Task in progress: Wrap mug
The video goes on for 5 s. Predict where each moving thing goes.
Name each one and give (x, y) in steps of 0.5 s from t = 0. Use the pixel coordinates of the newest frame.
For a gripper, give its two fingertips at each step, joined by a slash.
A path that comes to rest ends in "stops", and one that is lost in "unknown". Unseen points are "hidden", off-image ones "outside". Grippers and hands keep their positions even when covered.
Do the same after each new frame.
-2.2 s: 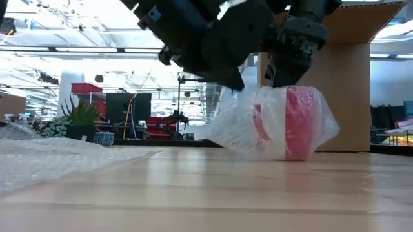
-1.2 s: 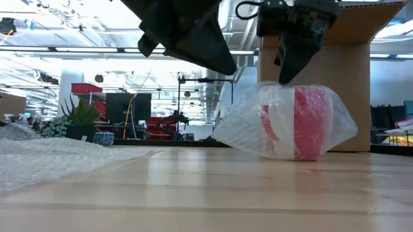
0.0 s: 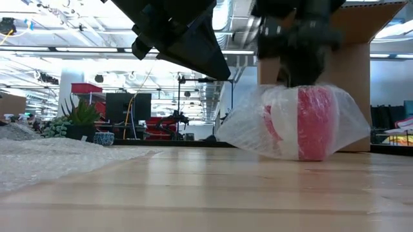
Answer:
cardboard box: (316, 82) (316, 82) (316, 82) (316, 82) (316, 82) (316, 82) (316, 82) (316, 82) (315, 84) (298, 92) (291, 92)
left gripper: (228, 79)/(223, 79) (228, 77)/(223, 78) (229, 76)/(224, 77) (230, 77)/(225, 78) (230, 77)/(225, 79) (229, 77)/(224, 78) (227, 76)/(222, 77) (233, 72)/(227, 74) (237, 70)/(232, 71) stops
right gripper: (291, 103)/(297, 103) (290, 115)/(296, 115) (297, 94)/(304, 95) (304, 91)/(322, 94) (312, 93)/(342, 101) (306, 122)/(335, 130) outside outside (285, 69)/(303, 68) (268, 100)/(286, 101) (262, 104)/(283, 106)

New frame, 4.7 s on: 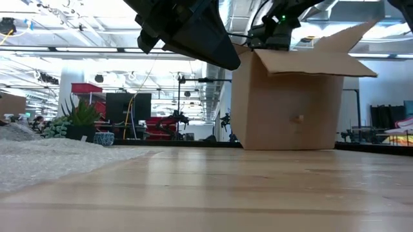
bubble wrap sheet: (48, 159) (48, 159) (48, 159) (48, 159) (48, 159) (48, 160) (139, 159) (175, 172) (208, 183) (230, 181) (252, 179)
left gripper: (239, 68)/(234, 70) (239, 68)/(234, 70) (240, 67)/(235, 68) (249, 45)/(243, 46) outside (46, 111)/(10, 122) (210, 128)/(203, 128) (185, 141)/(179, 141) (162, 147)/(156, 147) (150, 120)/(144, 120) (137, 93)/(132, 94)
right gripper: (263, 110)/(281, 111) (261, 100)/(284, 102) (265, 64)/(277, 64) outside outside outside outside outside (352, 150)/(374, 142) outside outside

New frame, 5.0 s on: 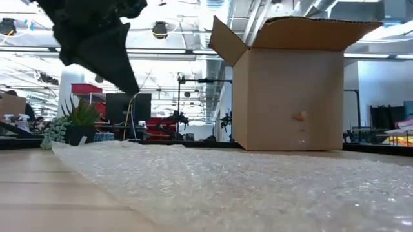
bubble wrap sheet: (252, 179) (256, 176) (261, 174) (265, 172) (264, 172) (261, 172) (252, 171) stops
green patterned mug: hidden hidden hidden (304, 36) (263, 83) (262, 117) (258, 118) (250, 116) (243, 115) (239, 115) (238, 116)
left gripper: (137, 93)/(132, 94) (177, 107)/(135, 111) (216, 121)/(138, 127) (219, 121)/(133, 129) (102, 83)/(97, 84) (90, 94)/(84, 94) (94, 92)/(87, 93) (94, 92)/(87, 93) (94, 92)/(87, 93) (94, 92)/(87, 93) (91, 93)/(82, 92)
right gripper: outside outside outside (301, 10)/(308, 9) (259, 60)/(264, 57) (259, 100)/(263, 98) (255, 99)/(259, 97) (249, 95)/(254, 94) (244, 92)/(250, 91) (239, 79)/(247, 78) (278, 39)/(288, 38)

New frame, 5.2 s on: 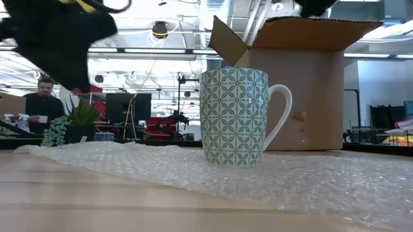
bubble wrap sheet: (249, 172) (249, 172) (251, 172) (245, 164) (247, 148) (270, 129) (266, 128) (251, 153) (244, 160) (239, 162) (233, 164)
green patterned mug: (238, 116) (238, 116) (236, 116) (236, 116) (237, 114) (241, 109) (254, 105) (256, 106) (259, 100) (263, 91) (267, 83)
left gripper: (88, 93)/(79, 91) (88, 140)/(72, 142) (99, 139)/(91, 136) (136, 105)/(130, 104) (158, 81)/(154, 80) (157, 80)/(153, 79) (157, 79)/(153, 78) (159, 79)/(154, 77) (158, 78)/(154, 77) stops
right gripper: (304, 17)/(316, 15) (382, 43)/(388, 44) (359, 49)/(364, 52) (316, 77)/(321, 81) (287, 92)/(292, 97) (279, 92)/(283, 97) (300, 85)/(305, 90) (315, 83)/(320, 89) (316, 79)/(321, 84) (313, 74)/(318, 79) (310, 69)/(315, 74)

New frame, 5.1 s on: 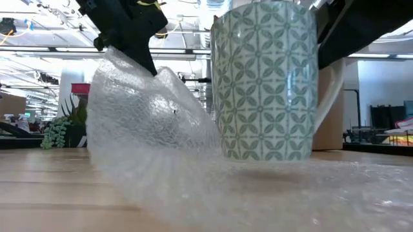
bubble wrap sheet: (232, 164) (234, 158) (235, 152) (235, 145) (233, 138) (233, 131) (241, 126) (247, 133) (249, 146) (250, 151) (250, 151)
green patterned mug: (268, 81) (255, 93) (242, 104) (232, 112) (227, 116) stops
left gripper: (157, 75)/(153, 75) (158, 60)/(154, 59) (158, 45)/(154, 44) (163, 28)/(159, 27) (175, 10)/(171, 9) (209, 26)/(205, 25) (254, 42)/(248, 40) outside outside (186, 101)/(180, 101) (161, 88)/(154, 90)
right gripper: (310, 68)/(315, 73) (292, 75)/(297, 80) (274, 82)/(278, 87) (261, 91)/(265, 96) (257, 103)/(261, 108) (259, 73)/(261, 85) (279, 32)/(284, 40) (308, 18)/(315, 21) (325, 32)/(332, 35) (301, 95)/(309, 98) (300, 70)/(305, 74)

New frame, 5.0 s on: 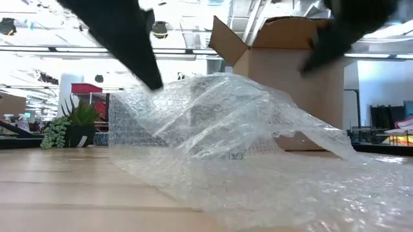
bubble wrap sheet: (250, 151) (254, 139) (258, 129) (263, 129) (261, 131) (261, 130) (261, 133) (261, 135) (266, 127) (270, 120) (274, 113)
green patterned mug: (225, 117) (225, 117) (227, 117) (235, 118) stops
left gripper: (161, 88)/(154, 90) outside outside outside outside outside (227, 20)/(221, 22) (216, 9)/(210, 11) (225, 22)/(219, 24) (233, 35)/(227, 38) (241, 48)/(236, 52)
right gripper: (300, 70)/(305, 74) (255, 82)/(260, 84) (221, 88)/(227, 88) (233, 70)/(239, 70) (226, 86)/(232, 86) (228, 82)/(234, 82) (238, 68)/(244, 69) (253, 17)/(258, 20) (254, 18)/(259, 21) stops

